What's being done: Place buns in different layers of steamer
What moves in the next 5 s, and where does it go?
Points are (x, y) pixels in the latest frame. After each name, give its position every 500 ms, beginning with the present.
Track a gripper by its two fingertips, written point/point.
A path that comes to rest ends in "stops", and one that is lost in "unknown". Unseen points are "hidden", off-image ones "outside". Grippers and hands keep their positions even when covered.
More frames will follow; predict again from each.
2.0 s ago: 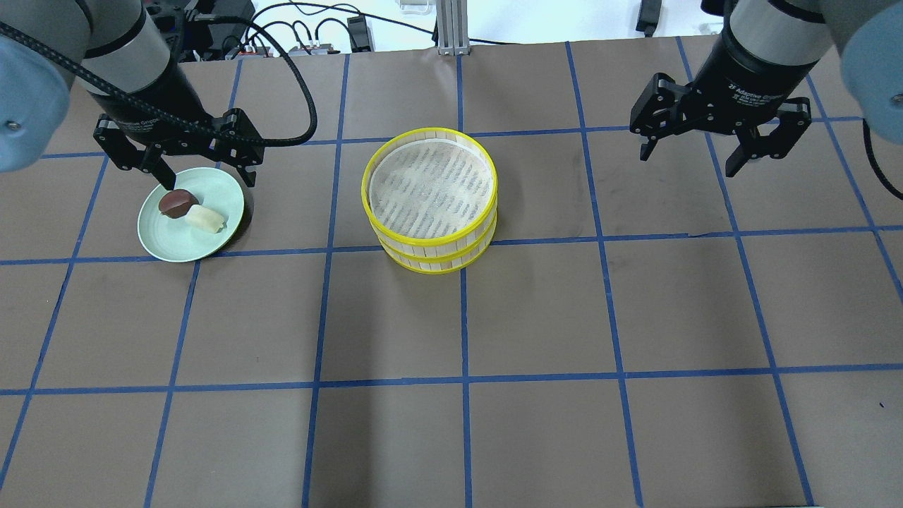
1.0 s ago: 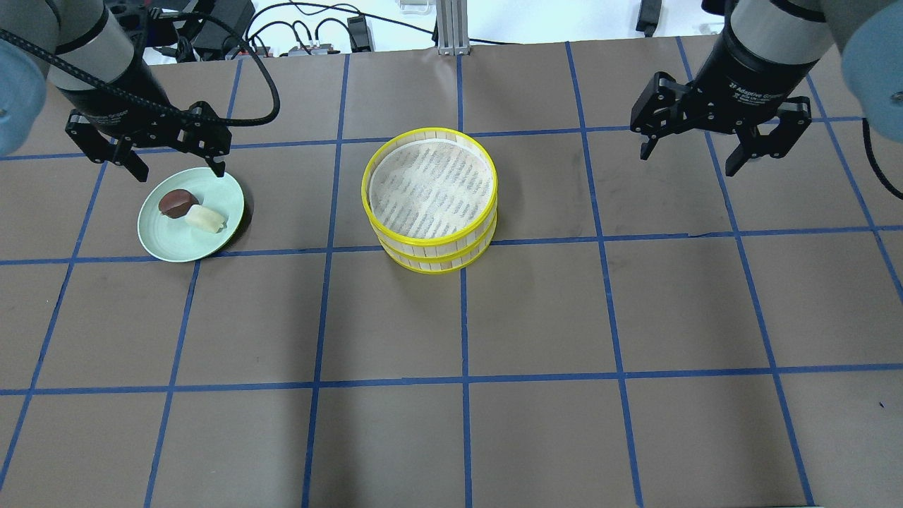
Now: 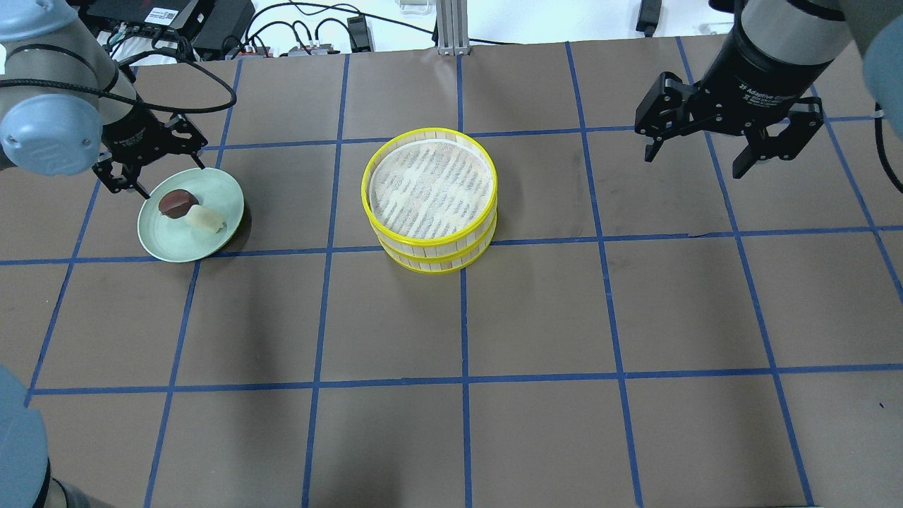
white bun: (206, 219) (206, 219) (206, 219) (206, 219) (206, 219) (201, 221) (189, 210) (188, 197) (230, 187) (248, 180) (248, 178)
robot's left gripper: (148, 193)/(199, 166) (169, 211)/(213, 182) (170, 223)/(213, 196) (173, 228)/(214, 203) (178, 232)/(217, 208) (192, 229)/(208, 218) (186, 212)/(191, 210) (186, 196)/(190, 194) (233, 182)/(237, 180) (245, 179)/(249, 176) (244, 177)/(248, 175)
robot's right gripper: (652, 154)/(732, 170) (652, 155)/(732, 171) (651, 157)/(731, 172) (651, 157)/(731, 173) (650, 158)/(730, 174) (649, 158)/(730, 174) (649, 157)/(730, 173) (650, 156)/(730, 172) (641, 147)/(719, 164) (527, 153)/(589, 168) (479, 181)/(531, 193)

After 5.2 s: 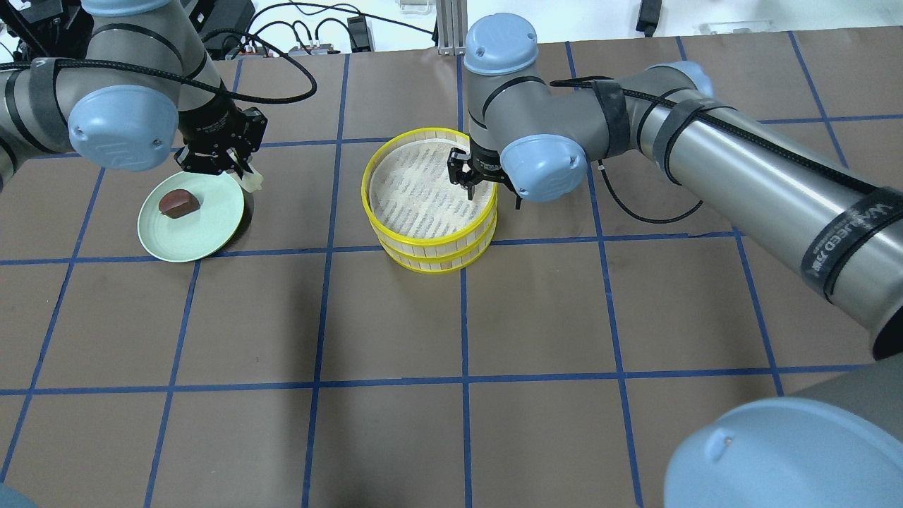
white bun: (247, 178) (248, 176) (248, 174) (268, 171) (304, 170) (368, 174) (415, 187) (421, 206) (423, 227) (417, 242) (418, 240)
yellow-rimmed steamer tier: (430, 192) (432, 189) (433, 187) (490, 170) (552, 156) (577, 158) (578, 158) (578, 158) (578, 158) (576, 156) (529, 157)
robot's left gripper: (244, 176)/(247, 174) (243, 174)/(247, 171) (244, 172)/(248, 170) (251, 169)/(255, 166) (294, 169)/(298, 166) (364, 170)/(367, 168) (413, 182)/(417, 179) (413, 191)/(428, 179) (397, 187)/(437, 156) (342, 164)/(390, 138) (255, 161)/(307, 143)
robot's right gripper: (473, 191)/(522, 201) (484, 201)/(507, 205) (497, 198)/(502, 199) (544, 176)/(550, 177) (641, 160)/(646, 161) (657, 162)/(663, 163) (659, 163)/(665, 163) (659, 163)/(666, 164) (659, 162)/(666, 163) (657, 161)/(663, 162) (620, 162)/(626, 164)

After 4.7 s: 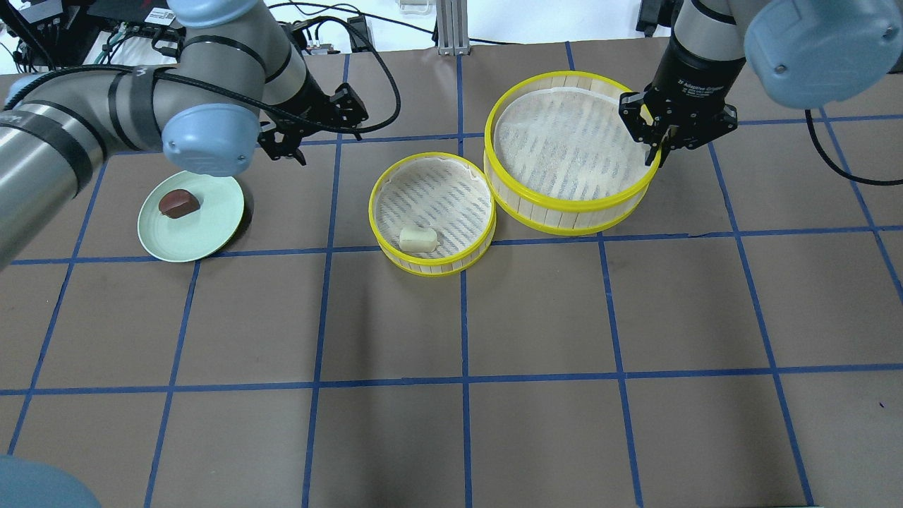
brown bun: (178, 203) (178, 203) (178, 203) (178, 203) (178, 203) (178, 203) (178, 203) (178, 203) (178, 202) (178, 199) (187, 178)
yellow-rimmed steamer tier: (571, 154) (495, 160) (422, 181) (424, 189) (426, 189) stops
robot's left gripper: (303, 160)/(354, 138) (220, 162)/(273, 147) (153, 181)/(206, 164) (130, 207)/(180, 186) (136, 215)/(183, 192) (146, 219)/(188, 198) (150, 213)/(186, 195) (158, 214)/(188, 199) (163, 215)/(189, 202) (172, 204)/(177, 201) (181, 180)/(186, 177)
robot's right gripper: (651, 160)/(657, 161) (568, 170)/(573, 171) (488, 188)/(493, 190) (493, 198)/(498, 198) (496, 198)/(501, 199) (493, 192)/(498, 193) (493, 196)/(498, 197) (493, 198)/(497, 199) (484, 196)/(504, 199) (481, 166)/(536, 176) (584, 136)/(655, 150)

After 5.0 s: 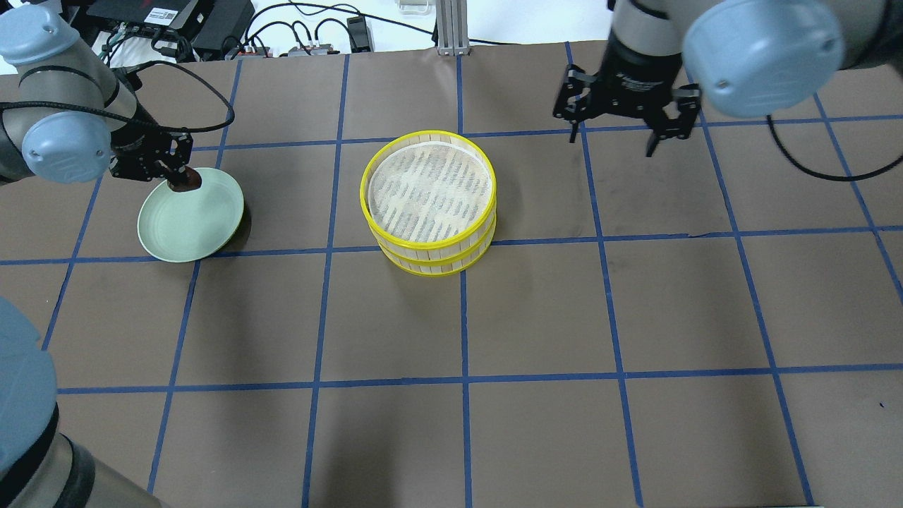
brown bun: (183, 179) (243, 152) (324, 149) (396, 158) (423, 179) stops
robot's left gripper: (178, 182)/(184, 179) (238, 156)/(243, 153) (324, 145)/(329, 141) (394, 162)/(398, 159) (420, 178)/(426, 174) (408, 177)/(435, 158) (342, 156)/(396, 132) (253, 169)/(318, 158) (219, 200)/(291, 192) (209, 211)/(284, 202) (203, 211)/(279, 202)
robot's right gripper: (576, 136)/(646, 150) (656, 161)/(742, 176) stops

